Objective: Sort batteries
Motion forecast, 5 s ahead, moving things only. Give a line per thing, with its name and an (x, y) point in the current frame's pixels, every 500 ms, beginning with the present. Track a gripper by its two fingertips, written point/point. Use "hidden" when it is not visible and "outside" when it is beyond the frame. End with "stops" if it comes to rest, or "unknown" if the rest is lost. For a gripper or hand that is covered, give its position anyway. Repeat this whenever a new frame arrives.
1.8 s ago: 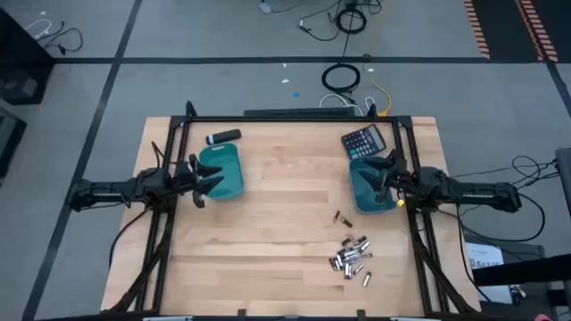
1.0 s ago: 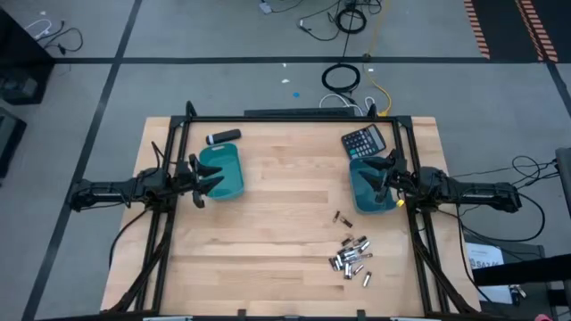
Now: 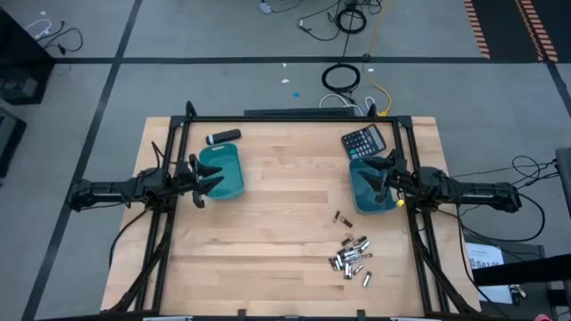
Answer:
robot's left gripper: (223, 170)/(225, 178) (223, 170)/(225, 178) (223, 170)/(225, 178) (223, 170)/(225, 178) (221, 166)/(222, 174) (226, 163)/(229, 171) (246, 169)/(249, 179) (256, 183)/(258, 192) (260, 176)/(263, 186) stops
robot's right gripper: (358, 171)/(362, 161) (358, 171)/(362, 161) (358, 171)/(362, 161) (358, 172)/(361, 163) (356, 176)/(359, 166) (356, 179)/(358, 167) (341, 196)/(343, 184) (340, 219)/(342, 207) (347, 232)/(351, 220) (343, 241)/(344, 223) (339, 230)/(342, 213)

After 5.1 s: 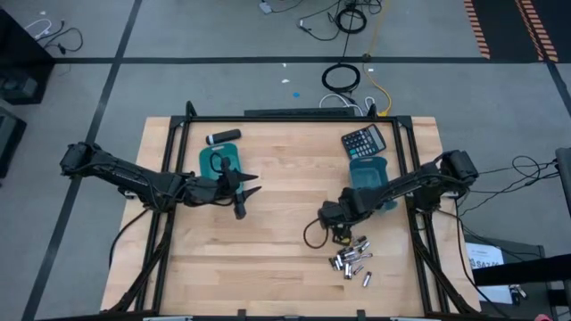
robot's left gripper: (259, 177)/(262, 187) (259, 178)/(262, 189) (259, 179)/(262, 189) (259, 181)/(262, 191) (259, 180)/(262, 191) (259, 180)/(262, 191) (259, 180)/(262, 191) (261, 184)/(264, 194) (262, 184)/(264, 194) (277, 180)/(281, 190) (284, 187)/(287, 198)
robot's right gripper: (338, 229)/(342, 213) (345, 234)/(349, 219) (344, 231)/(347, 215) (346, 228)/(347, 218) (346, 224)/(346, 221) (342, 223)/(342, 222) (350, 204)/(350, 203) (373, 186)/(374, 184) (372, 191)/(377, 182) (358, 193)/(361, 181) (341, 211)/(338, 199)

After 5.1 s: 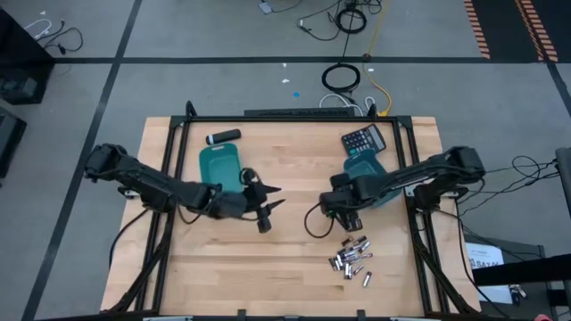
robot's left gripper: (282, 189)/(285, 200) (278, 201)/(281, 211) stops
robot's right gripper: (340, 212)/(337, 200) (336, 216)/(331, 205) (333, 214)/(333, 213) (343, 201)/(343, 201) (373, 180)/(373, 180) (371, 185)/(375, 176) (353, 221)/(352, 210) (353, 236)/(349, 226) (349, 242)/(345, 232) (347, 240)/(344, 235) (346, 237)/(345, 236)

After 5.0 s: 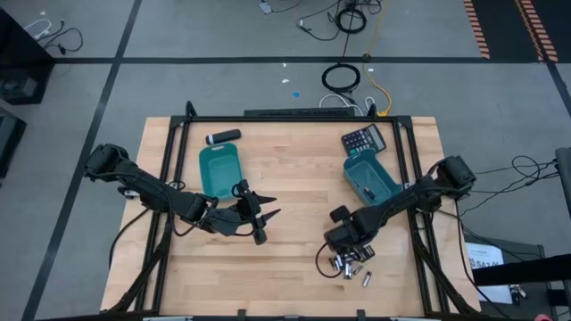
robot's right gripper: (346, 237)/(345, 236) (360, 196)/(360, 195) (371, 187)/(373, 179) (357, 219)/(356, 209) (358, 239)/(356, 229) (359, 242)/(356, 233) stops

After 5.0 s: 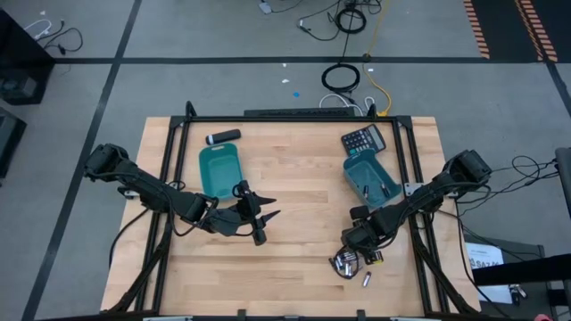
robot's left gripper: (277, 200)/(281, 211) (277, 200)/(281, 211) (277, 200)/(281, 211) (277, 200)/(281, 211) (277, 199)/(281, 210) (280, 196)/(285, 206) (282, 199)/(287, 209) (282, 199)/(287, 209) (283, 202)/(287, 212) (285, 208)/(288, 218) (285, 210)/(288, 220)
robot's right gripper: (361, 245)/(358, 235) (360, 243)/(359, 237) (361, 239)/(360, 237) (361, 236)/(361, 234) (365, 224)/(364, 222) (366, 196)/(366, 194) (370, 182)/(371, 180) (372, 187)/(374, 178) (351, 209)/(353, 200) (345, 253)/(343, 244) (343, 254)/(341, 245)

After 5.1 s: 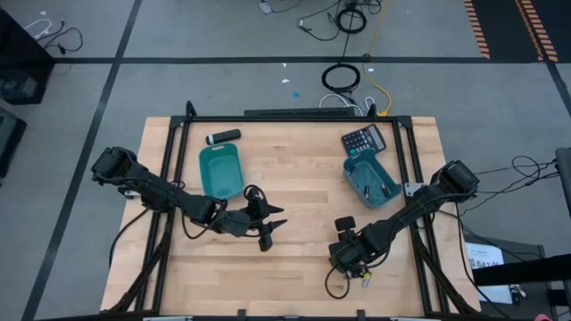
robot's right gripper: (343, 253)/(341, 244) (341, 250)/(339, 242) (342, 245)/(340, 240) (342, 237)/(341, 237) (343, 225)/(343, 225) (354, 197)/(354, 197) (367, 183)/(367, 183) (374, 179)/(374, 179) (378, 176)/(378, 176) (381, 174)/(381, 174) (380, 175)/(381, 173)

